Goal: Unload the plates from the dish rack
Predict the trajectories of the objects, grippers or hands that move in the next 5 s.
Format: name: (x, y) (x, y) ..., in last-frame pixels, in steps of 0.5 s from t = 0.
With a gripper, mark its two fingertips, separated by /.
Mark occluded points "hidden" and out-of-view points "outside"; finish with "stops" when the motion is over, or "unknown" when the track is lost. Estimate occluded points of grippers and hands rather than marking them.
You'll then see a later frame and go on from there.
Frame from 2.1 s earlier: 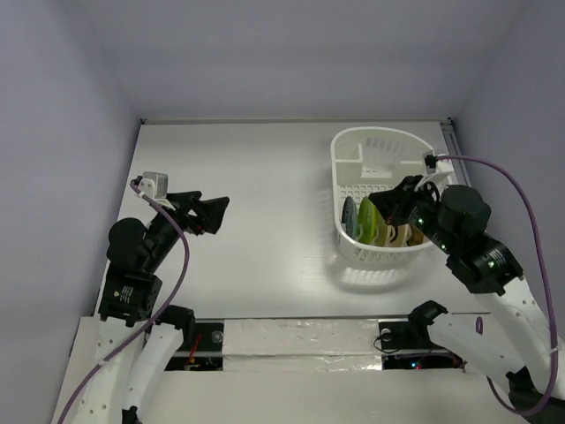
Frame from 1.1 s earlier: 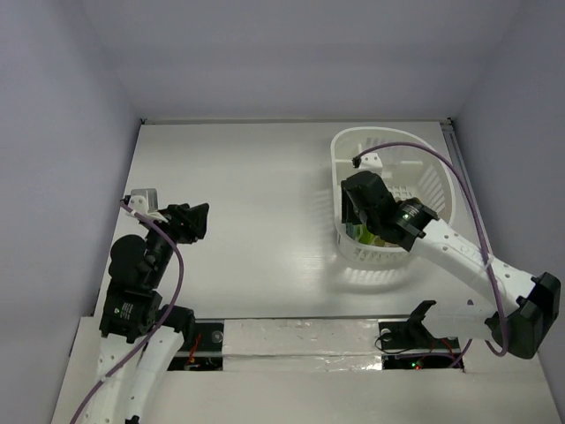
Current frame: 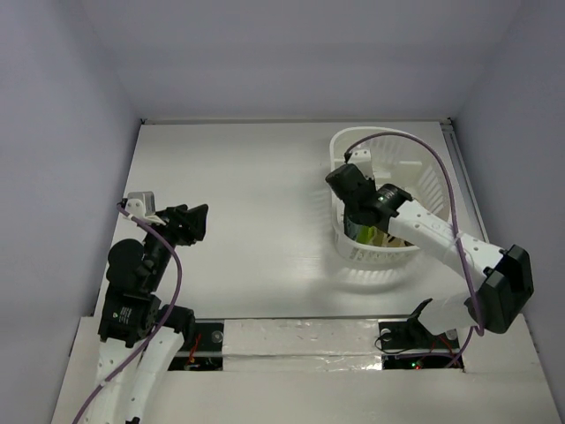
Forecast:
blue patterned plate: (350, 217) (356, 187) (275, 190) (249, 215) (246, 226) stops
yellow plate with brown rim: (411, 223) (408, 223) hidden (407, 223) (407, 223) (407, 223) hidden (407, 223) (407, 223) (410, 221) (406, 212)
right gripper: (348, 217)/(354, 217) (363, 190)/(368, 189) (287, 190)/(292, 188) (262, 211)/(268, 209) (265, 219)/(271, 218) (294, 214)/(307, 213) (379, 211)/(393, 214) (386, 211)/(403, 214) (389, 212)/(409, 213) (399, 208)/(414, 208) (412, 195)/(420, 196)

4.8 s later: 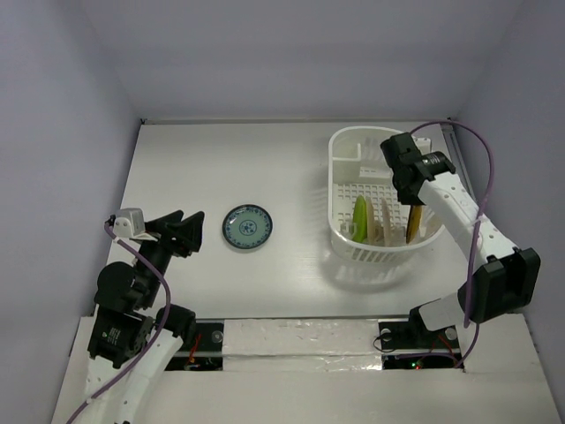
green plate: (360, 219) (360, 219) (360, 219) (360, 219) (360, 219) (351, 213) (343, 208) stops
cream plate with black patch: (387, 222) (387, 222) (387, 222) (387, 222) (388, 222) (391, 219) (396, 200) (353, 184) (256, 199) (242, 223) (243, 226)
yellow plate with brown rim: (414, 219) (397, 203) stops
right gripper: (409, 204)/(417, 204) (417, 185)/(424, 186) (393, 186)/(411, 188) (381, 201)/(399, 203) (379, 209)/(398, 210) (387, 206)/(400, 207) (398, 190)/(405, 191) (360, 180)/(367, 182) (269, 194)/(275, 195) (255, 218)/(260, 218) (256, 232)/(268, 229)

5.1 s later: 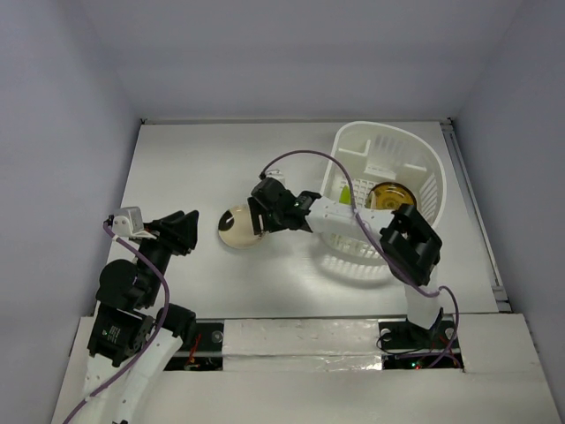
green plate: (343, 208) (343, 208) (345, 209) (349, 211) (352, 204) (324, 192) (258, 206) (238, 221) (241, 226) stops
right gripper: (256, 234)/(269, 231) (308, 209)/(324, 211) (335, 202)/(349, 205) (344, 208)/(351, 209) (349, 200)/(356, 200) (328, 193)/(334, 193) (271, 202)/(277, 202) (253, 215)/(258, 214) (250, 221)/(262, 220) (303, 198)/(317, 200) (340, 199)/(356, 203)

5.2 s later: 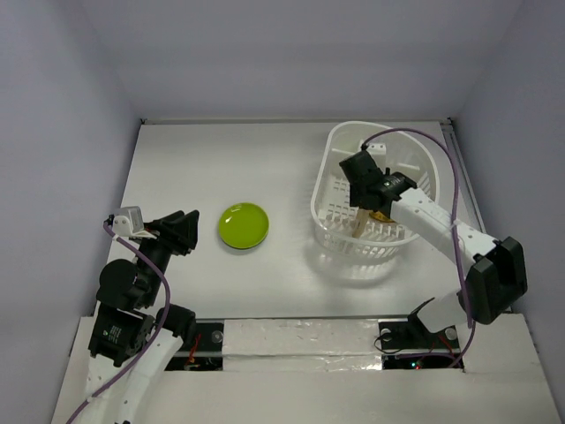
beige floral plate: (362, 216) (363, 208) (362, 189) (306, 179) (246, 207) (244, 219) (245, 224) stops
right gripper: (351, 206)/(369, 209) (360, 203)/(370, 204) (366, 187)/(371, 189) (319, 180)/(324, 181) (258, 200)/(263, 199) (251, 213)/(261, 211) (253, 217)/(267, 214) (304, 192)/(317, 192) (361, 176)/(376, 178) (354, 197)/(373, 196) (349, 202)/(367, 200)

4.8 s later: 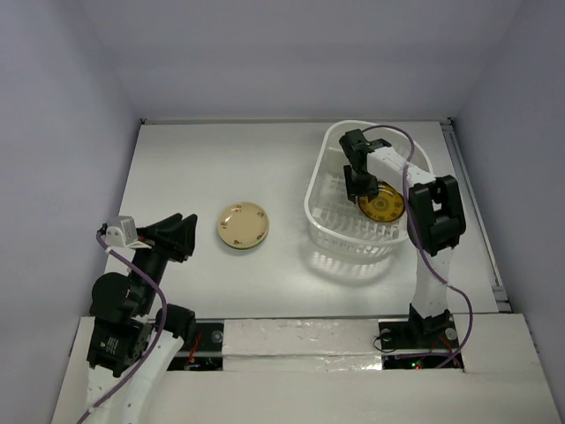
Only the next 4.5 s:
yellow plate with brown rim: (381, 201) (383, 201) (387, 201) (390, 190) (386, 162) (253, 177) (235, 216) (243, 221) stops
left gripper: (181, 214)/(197, 216) (180, 214)/(196, 216) (179, 214)/(195, 216) (179, 215)/(195, 216) (179, 215)/(195, 216) (158, 218)/(182, 215) (137, 225)/(163, 215) (126, 229)/(155, 214) (145, 217)/(178, 207) (156, 207)/(189, 200)
right gripper: (350, 201)/(369, 200) (350, 202)/(366, 199) (359, 199)/(369, 196) (365, 187)/(372, 185) (362, 162)/(368, 161) (238, 190)/(244, 186) (222, 237)/(229, 231) (227, 258)/(240, 245) (314, 235)/(312, 205) (406, 226)/(406, 194)

